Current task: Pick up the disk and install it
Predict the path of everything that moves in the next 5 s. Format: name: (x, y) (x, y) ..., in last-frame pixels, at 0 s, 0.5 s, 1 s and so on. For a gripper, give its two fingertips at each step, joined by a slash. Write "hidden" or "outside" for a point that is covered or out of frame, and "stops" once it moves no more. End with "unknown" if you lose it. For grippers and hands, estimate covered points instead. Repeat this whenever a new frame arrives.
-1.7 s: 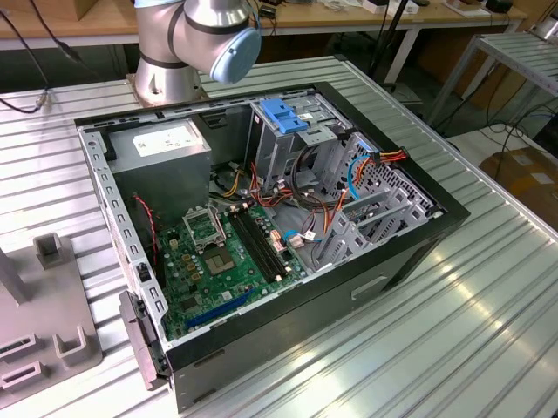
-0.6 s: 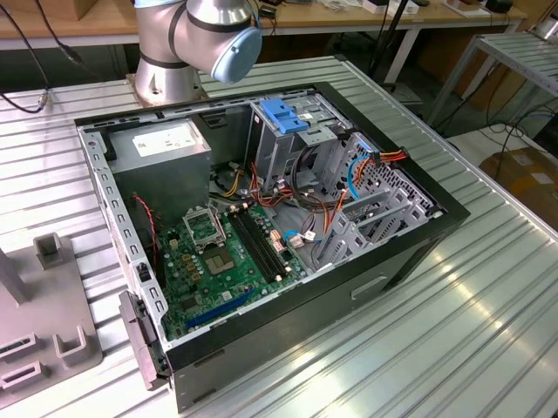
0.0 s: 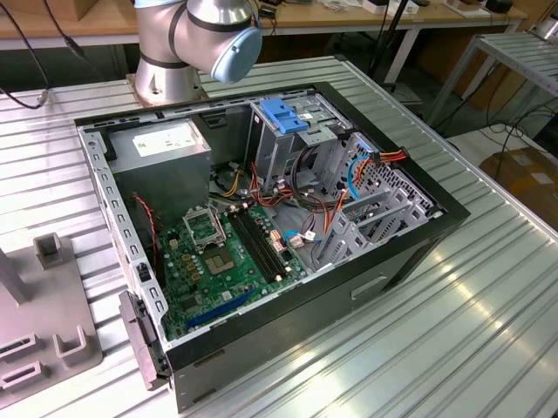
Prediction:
hard disk in blue caddy: hidden hidden hidden hidden hidden hidden hidden (1, 161) (4, 156) (7, 145) (10, 136)

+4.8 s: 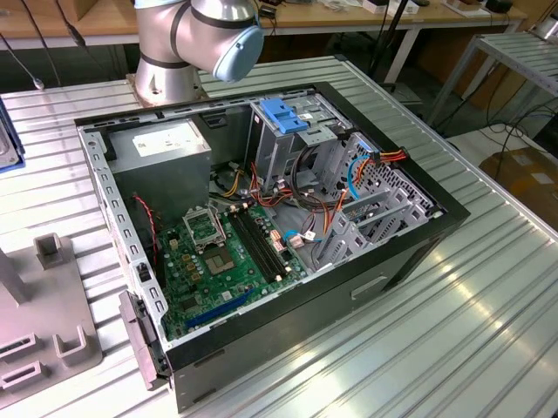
hard disk in blue caddy: (9, 141) (12, 129) (17, 112) (25, 96) (37, 86) (47, 85) (56, 83) (62, 82) (64, 81) (71, 80) (78, 79)
gripper: outside outside outside outside outside outside (9, 48)/(12, 63) (17, 48)/(21, 62) (18, 48)/(21, 62) (26, 47)/(30, 61) (37, 46)/(41, 60)

